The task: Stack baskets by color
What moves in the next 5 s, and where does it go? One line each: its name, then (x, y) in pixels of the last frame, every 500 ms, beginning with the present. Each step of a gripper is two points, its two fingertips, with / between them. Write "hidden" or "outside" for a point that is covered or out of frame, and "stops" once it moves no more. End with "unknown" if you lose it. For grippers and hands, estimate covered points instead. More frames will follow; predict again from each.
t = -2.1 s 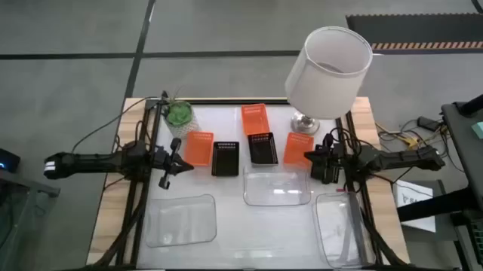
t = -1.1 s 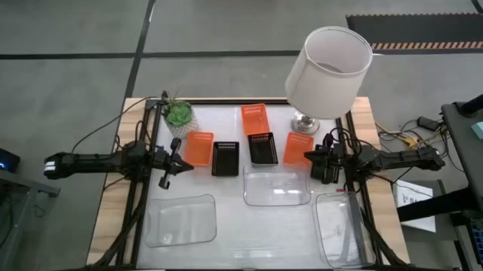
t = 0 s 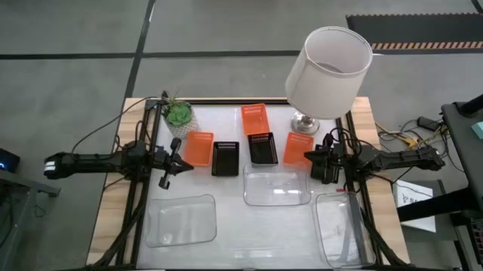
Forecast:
robot's left gripper: (195, 169)/(195, 169) (195, 169)/(195, 169) (195, 167)/(195, 167) (195, 166)/(195, 166) (187, 163)/(187, 163) (187, 164)/(187, 164) (170, 160)/(170, 160) (181, 162)/(181, 162) stops
robot's right gripper: (301, 157)/(301, 156) (301, 156)/(301, 155) (301, 155)/(301, 155) (301, 157)/(301, 156) (304, 151)/(304, 150) (302, 153)/(302, 152) (303, 152)/(303, 151) (290, 166)/(290, 165) (266, 186)/(266, 185) (268, 199)/(267, 197) (265, 203)/(265, 202)

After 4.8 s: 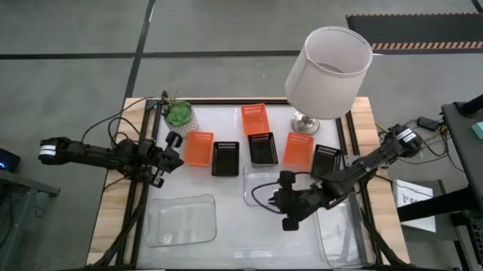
clear plastic container: (277, 185) (277, 185) (277, 185) (277, 185) (275, 185) (273, 185) (270, 184) (257, 179) (234, 187) (232, 189) (241, 186)
robot's left gripper: (183, 162)/(183, 162) (184, 162)/(184, 162) (180, 161)/(180, 161) (180, 161)/(180, 161) (180, 161)/(180, 161) (180, 161)/(180, 161) (179, 160)/(179, 160) (163, 155)/(163, 155) (146, 157)/(146, 157) (145, 157)/(145, 157) (154, 158)/(154, 158)
robot's right gripper: (268, 203)/(268, 202) (264, 208)/(264, 206) (269, 214)/(268, 202) (274, 214)/(274, 202) (274, 214)/(274, 205) (274, 210)/(274, 210) (269, 208)/(269, 207) (254, 205)/(254, 205) (234, 211)/(234, 211) (214, 220)/(214, 220) (220, 215)/(220, 215)

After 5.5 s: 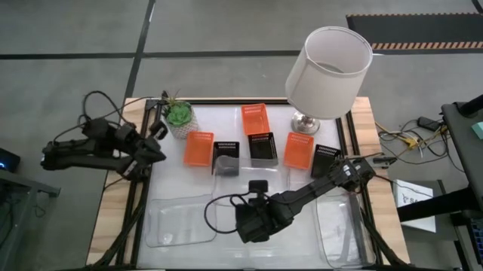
clear plastic container: (251, 183) (253, 192) stops
robot's left gripper: (177, 160)/(177, 160) (195, 166)/(195, 166) (198, 169)/(198, 169) (211, 174)/(211, 174) (231, 195)/(231, 195) (250, 223)/(250, 223) (257, 214)/(256, 219) (261, 209)/(261, 220) (262, 210)/(261, 221) (261, 213)/(259, 224) (253, 218)/(250, 229)
robot's right gripper: (249, 206)/(249, 206) (253, 215)/(253, 215) (256, 216)/(256, 215) (256, 221)/(255, 212) (269, 226)/(269, 215) (275, 221)/(274, 210) (276, 220)/(276, 208) (276, 220)/(275, 209) (276, 226)/(275, 214) (276, 214)/(278, 204) (287, 200)/(293, 192)

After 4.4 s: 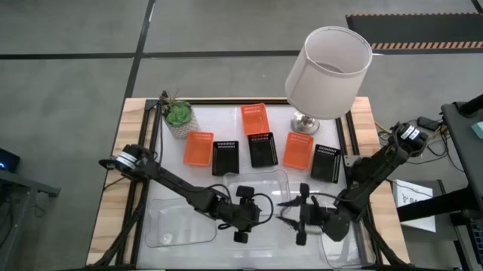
clear plastic container: (256, 193) (256, 193) (256, 193) (256, 200) (257, 207) (255, 211) (237, 209) (205, 208) (182, 209) (181, 211) (181, 217)
robot's left gripper: (261, 211)/(260, 222) (256, 217)/(253, 228) (241, 219)/(238, 231) (227, 216)/(225, 228) (217, 217)/(215, 230) (212, 225)/(209, 237) (190, 237)/(185, 249) (152, 229)/(147, 243) (137, 234)/(131, 248) (139, 237)/(133, 250) (137, 253)/(129, 265)
robot's right gripper: (276, 217)/(277, 206) (287, 201)/(293, 193) (283, 187)/(290, 181) (279, 187)/(285, 183) (281, 184)/(281, 184) (277, 181)/(277, 181) (261, 175)/(261, 175) (230, 182)/(230, 182) (214, 182)/(214, 182) (212, 185)/(212, 185) (213, 189)/(213, 189)

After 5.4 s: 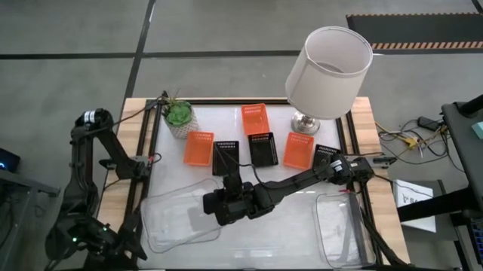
robot's left gripper: (144, 262)/outside (146, 262)/outside (151, 261)/outside (163, 256)/(156, 268) (166, 252)/(160, 264) (166, 252)/(159, 264) (167, 255)/(160, 268) (194, 238)/(188, 253) (213, 232)/(209, 246) (207, 226)/(208, 238) (200, 230)/(203, 241)
robot's right gripper: (215, 190)/(215, 190) (215, 190)/(215, 190) (214, 188)/(215, 188) (214, 189)/(214, 189) (214, 192)/(215, 192) (211, 191)/(217, 189) (207, 192)/(215, 186) (249, 209)/(254, 198) (267, 214)/(268, 206) (278, 195)/(279, 189) (283, 191)/(284, 185)

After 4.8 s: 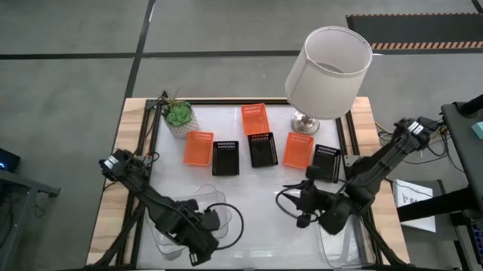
clear plastic container: (189, 222) (189, 222) (188, 218) (186, 208) (187, 205) (188, 208) (189, 211) (190, 214) stops
robot's left gripper: (201, 230)/(204, 242) (201, 231)/(203, 240) (200, 237)/(200, 237) (192, 231)/(192, 231) (196, 230)/(196, 230) (194, 232)/(194, 234) (198, 227)/(199, 236) (222, 222)/(221, 226) (234, 210)/(234, 210) (223, 217)/(223, 217) (217, 199)/(217, 199)
robot's right gripper: (282, 192)/(283, 187) (284, 191)/(285, 185) (284, 193)/(284, 187) (283, 194)/(283, 188) (282, 195)/(283, 189) (282, 196)/(283, 191) (283, 201)/(283, 195) (278, 207)/(279, 202) (279, 205)/(279, 203) (278, 205)/(279, 203) (269, 186)/(270, 185)

